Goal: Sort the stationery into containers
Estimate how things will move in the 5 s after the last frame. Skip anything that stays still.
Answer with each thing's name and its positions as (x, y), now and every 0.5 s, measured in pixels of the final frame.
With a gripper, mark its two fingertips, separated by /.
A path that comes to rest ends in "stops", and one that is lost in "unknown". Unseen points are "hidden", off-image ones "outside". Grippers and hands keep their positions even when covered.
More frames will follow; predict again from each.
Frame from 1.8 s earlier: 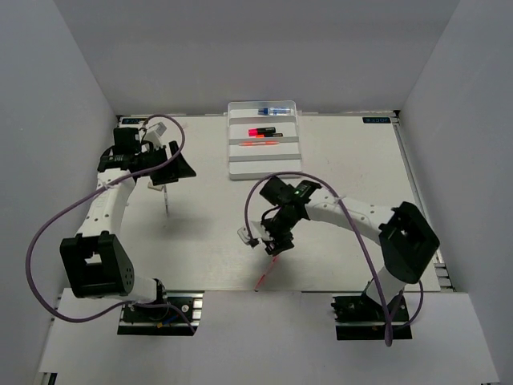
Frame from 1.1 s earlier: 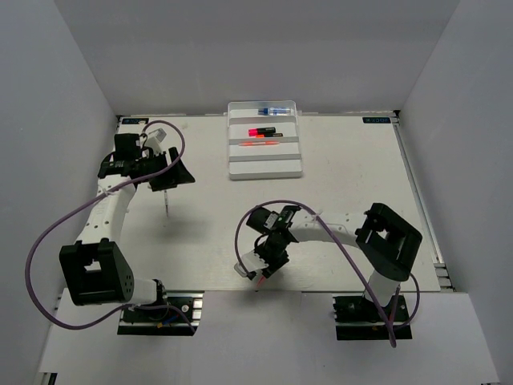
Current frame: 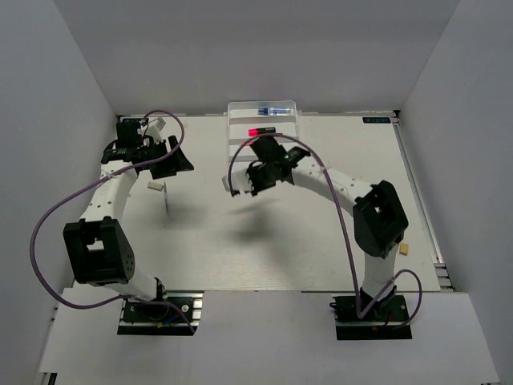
gray and white pen: (166, 200) (166, 200) (166, 200) (166, 200) (166, 200) (167, 199) (176, 195) (210, 160) (247, 131) (256, 141) hidden
robot's left gripper: (177, 173)/(193, 167) (176, 176)/(192, 170) (173, 178)/(190, 172) (156, 194)/(173, 189) (157, 204)/(168, 201) (162, 206)/(168, 205) (170, 200)/(171, 200) (203, 158)/(204, 158) (251, 147)/(252, 148) (256, 136)/(256, 137) (257, 150)/(257, 152)
robot's right gripper: (254, 184)/(254, 183) (271, 138)/(270, 137) (271, 142)/(270, 141) (271, 149)/(270, 143) (267, 149)/(267, 142) (257, 131)/(259, 124) (260, 143)/(262, 137) (306, 131)/(310, 129) (338, 154)/(342, 153) (342, 158)/(345, 158) (341, 159)/(345, 158)

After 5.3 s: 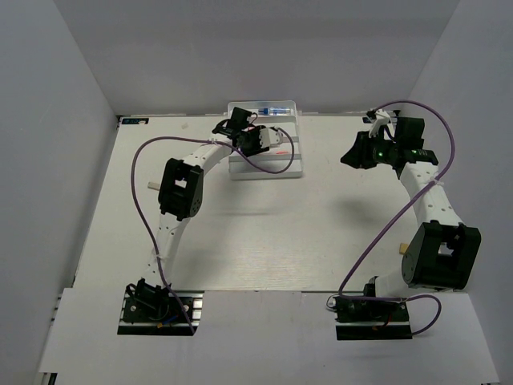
robot's left gripper: (257, 142)/(258, 152) (259, 120)/(263, 127) (238, 150)/(252, 164) (238, 159)/(252, 171) (239, 159)/(253, 171) (239, 160)/(253, 172) (206, 171)/(222, 168) (180, 175)/(197, 167) (180, 178)/(195, 168) (167, 172)/(185, 164) (146, 171)/(167, 168)
robot's right gripper: (341, 159)/(346, 158) (356, 168)/(360, 165) (388, 233)/(400, 228) (398, 246)/(410, 247) (397, 252)/(412, 254) (402, 249)/(408, 249) (373, 200)/(377, 198) (286, 151)/(289, 147) (279, 159)/(281, 155) (277, 164)/(280, 159) (272, 167)/(278, 159)

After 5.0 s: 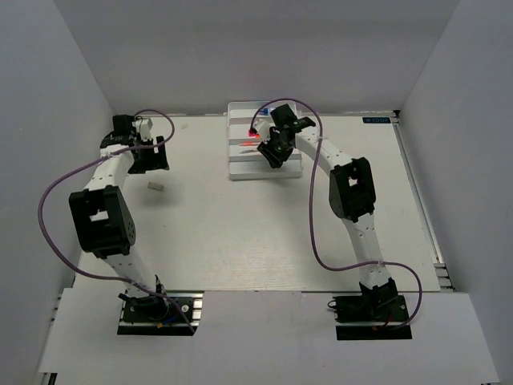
gray eraser: (155, 186) (155, 186) (155, 186) (155, 186) (155, 186) (181, 179) hidden hidden hidden (250, 169) (250, 169)
robot's left gripper: (146, 171)/(167, 168) (147, 178)/(167, 178) (145, 181)/(165, 183) (147, 185)/(164, 187) (148, 185)/(161, 187) (172, 185)/(185, 183) (226, 154)/(240, 152) (244, 162)/(258, 161) (244, 162)/(258, 162) (241, 162)/(260, 161) (174, 134)/(198, 131)
robot's right gripper: (273, 167)/(278, 159) (273, 158)/(278, 151) (272, 151)/(279, 142) (273, 155)/(280, 146) (273, 157)/(280, 148) (282, 165)/(290, 156) (309, 163)/(319, 156) (315, 160)/(326, 153) (315, 160)/(326, 153) (316, 159)/(327, 153) (339, 159)/(353, 156)

